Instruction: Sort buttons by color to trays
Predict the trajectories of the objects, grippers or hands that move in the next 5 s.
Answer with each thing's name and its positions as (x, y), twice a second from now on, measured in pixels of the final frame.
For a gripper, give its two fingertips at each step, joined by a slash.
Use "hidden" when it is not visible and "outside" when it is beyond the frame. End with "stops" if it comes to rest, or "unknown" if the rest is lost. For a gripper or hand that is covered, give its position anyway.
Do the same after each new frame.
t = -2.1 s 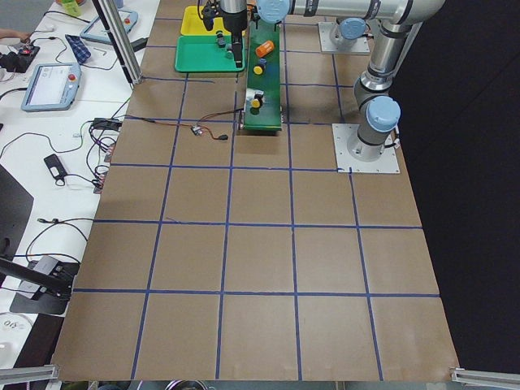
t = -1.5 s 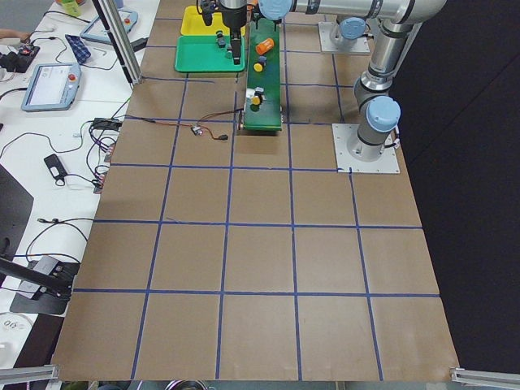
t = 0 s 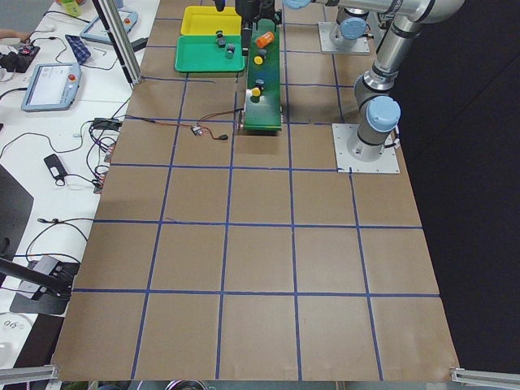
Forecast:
orange cylinder: (265, 39) (265, 37) (265, 35) (266, 33) (266, 31) (266, 29) (266, 27) (266, 25) (266, 23) stops
yellow push button: (260, 57) (260, 55) (260, 53) (260, 50) (260, 48) (260, 45) (260, 43) (261, 41) (261, 38) stops
yellow push button: (258, 89) (258, 86) (258, 83) (258, 80) (258, 78) (258, 75) (258, 72) (258, 69) (258, 67) (258, 64) (258, 62)

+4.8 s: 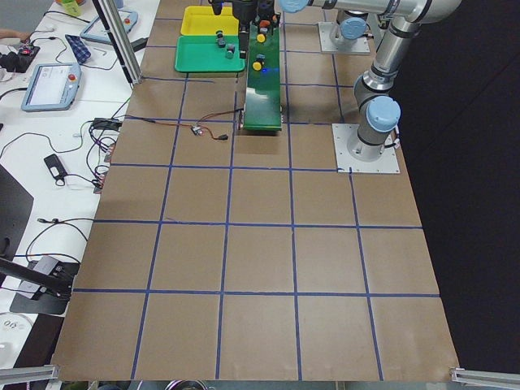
orange cylinder: (266, 20) (267, 18) (267, 15) (267, 13) (267, 11) (268, 10) (270, 8) (272, 7) stops
yellow push button: (262, 35) hidden hidden hidden (229, 30) stops
yellow push button: (258, 63) (258, 60) (258, 57) (258, 55) (258, 53) (259, 50) (259, 48) (259, 46) (259, 43) (259, 41) hidden
robot's right gripper: (272, 36)/(259, 35) (266, 36)/(259, 35) (248, 27)/(240, 25) (234, 22)/(226, 20) (236, 24)/(226, 22) (251, 27)/(235, 24) (265, 33)/(248, 30) (267, 35)/(250, 33) (268, 36)/(251, 35) (269, 38)/(253, 36) (266, 39)/(257, 38)

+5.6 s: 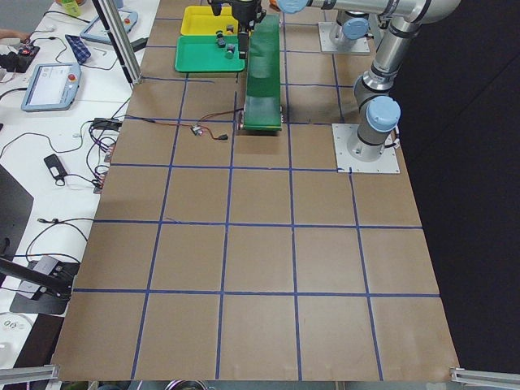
robot's right gripper: (252, 31)/(245, 29) (232, 19)/(225, 17) (229, 20)/(219, 18) (235, 15)/(219, 12) (243, 12)/(225, 9) (251, 18)/(233, 14) (247, 8)/(229, 2) outside outside outside outside

